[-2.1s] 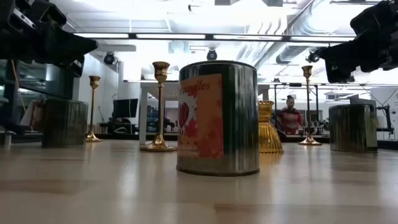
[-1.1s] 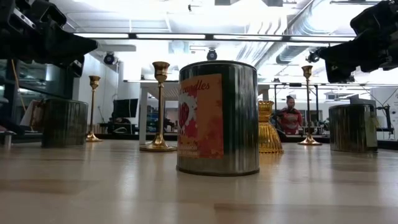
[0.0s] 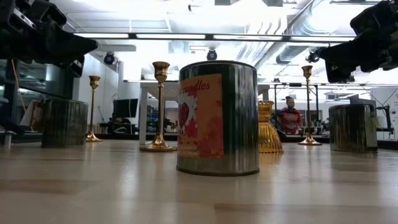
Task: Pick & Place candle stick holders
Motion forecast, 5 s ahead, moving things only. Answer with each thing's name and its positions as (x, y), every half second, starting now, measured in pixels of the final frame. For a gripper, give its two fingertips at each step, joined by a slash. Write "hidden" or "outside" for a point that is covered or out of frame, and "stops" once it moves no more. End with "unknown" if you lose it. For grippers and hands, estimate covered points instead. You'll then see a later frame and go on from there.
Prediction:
robot's right gripper: (320, 55)/(320, 55) (320, 55)/(320, 55) (320, 55)/(320, 55) (320, 55)/(320, 55) (320, 55)/(320, 55) (321, 52)/(321, 53) (320, 53)/(320, 53) (341, 69)/(347, 78) (335, 89)/(361, 97) (329, 102)/(363, 107) (330, 109)/(366, 112)

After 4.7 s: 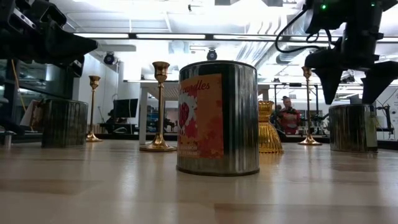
metal candle tin with pale label: (353, 128) (353, 128) (353, 128) (337, 110) (322, 92) (287, 72) (253, 57) (239, 67) hidden hidden hidden
robot's right gripper: (329, 105)/(364, 109) (332, 113)/(368, 115) (334, 120)/(368, 121) (335, 118)/(368, 120) (308, 88)/(338, 94) (275, 47)/(300, 53) (242, 49)/(264, 54) (228, 62)/(248, 68) (228, 68)/(248, 74) (228, 71)/(248, 76) (229, 71)/(250, 76)

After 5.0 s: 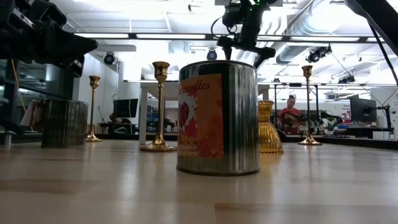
metal candle tin with orange label: (218, 118) (218, 118) (218, 118) (218, 118) (218, 118) (218, 118) (218, 118) (218, 118) (218, 118) (213, 118) (207, 118)
robot's right gripper: (229, 71)/(250, 76) (223, 67)/(244, 74) (232, 56)/(253, 63) (251, 25)/(263, 36) (269, 4)/(264, 23) outside/(270, 8) outside/(288, 6) outside/(308, 36) (350, 67)/(290, 89) (278, 119)/(247, 126) (216, 118)/(213, 128)

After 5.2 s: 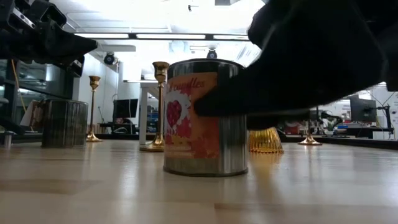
metal candle tin with orange label: (206, 118) (198, 117) (196, 105) (195, 50) (194, 21) (197, 47) (202, 62) (203, 67) (203, 71) (203, 74) (204, 75)
robot's right gripper: (196, 106)/(199, 122) (172, 108)/(177, 124) (172, 110)/(176, 122) (169, 16)/(177, 52) (172, 13)/(188, 33) (182, 49)/(197, 57) (190, 65)/(206, 72) (191, 70)/(210, 76) (192, 72)/(211, 78) (189, 74)/(208, 80) (194, 77)/(213, 83)

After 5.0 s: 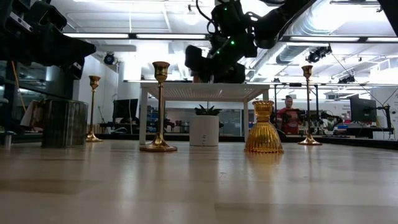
robot's right gripper: (194, 77)/(213, 83) (191, 77)/(212, 84) (189, 71)/(210, 77) (187, 63)/(208, 67) (191, 51)/(211, 54) (180, 24)/(193, 34) (188, 47)/(192, 51) (191, 71)/(191, 71) (192, 77)/(192, 77) (198, 80)/(198, 80) (197, 80)/(197, 80)

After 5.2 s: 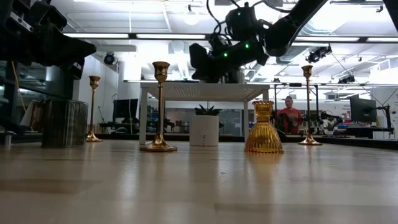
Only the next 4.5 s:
robot's right gripper: (193, 75)/(193, 75) (215, 46)/(215, 46) (242, 46)/(242, 46) (228, 60)/(228, 60) (229, 70)/(229, 70) (229, 75)/(229, 75) (232, 63)/(232, 63) (215, 54)/(215, 54) (219, 73)/(219, 74) (216, 79)/(216, 79)

